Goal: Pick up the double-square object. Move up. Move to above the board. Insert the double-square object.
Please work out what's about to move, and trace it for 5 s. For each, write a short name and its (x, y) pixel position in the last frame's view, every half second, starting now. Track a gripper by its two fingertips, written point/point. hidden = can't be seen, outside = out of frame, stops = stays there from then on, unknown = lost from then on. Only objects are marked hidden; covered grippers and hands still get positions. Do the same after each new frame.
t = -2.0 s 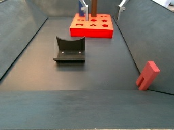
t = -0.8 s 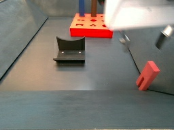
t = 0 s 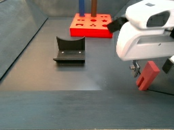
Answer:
red double-square peg: (148, 75) (147, 76) (148, 76) (152, 70) (158, 64) (166, 55) (170, 47) (172, 34) hidden hidden hidden
gripper: (136, 74)/(163, 71) (143, 75)/(155, 74) (144, 75)/(156, 73) (147, 71)/(160, 70) (152, 61)/(166, 60) (169, 48)/outside outside outside outside stops

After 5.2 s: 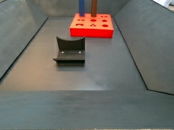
red double-square peg: hidden hidden hidden hidden (169, 9) (146, 3) hidden hidden hidden hidden hidden

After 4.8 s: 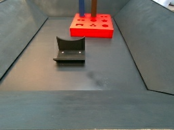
red double-square peg: hidden hidden hidden (86, 2) (85, 4) (84, 5) (83, 7) (83, 10) (82, 10) (80, 11) (81, 12)
gripper: outside outside outside outside outside outside/(82, 1) (82, 0)/(81, 2) (82, 6)/(81, 7) (81, 5)/(80, 7) stops

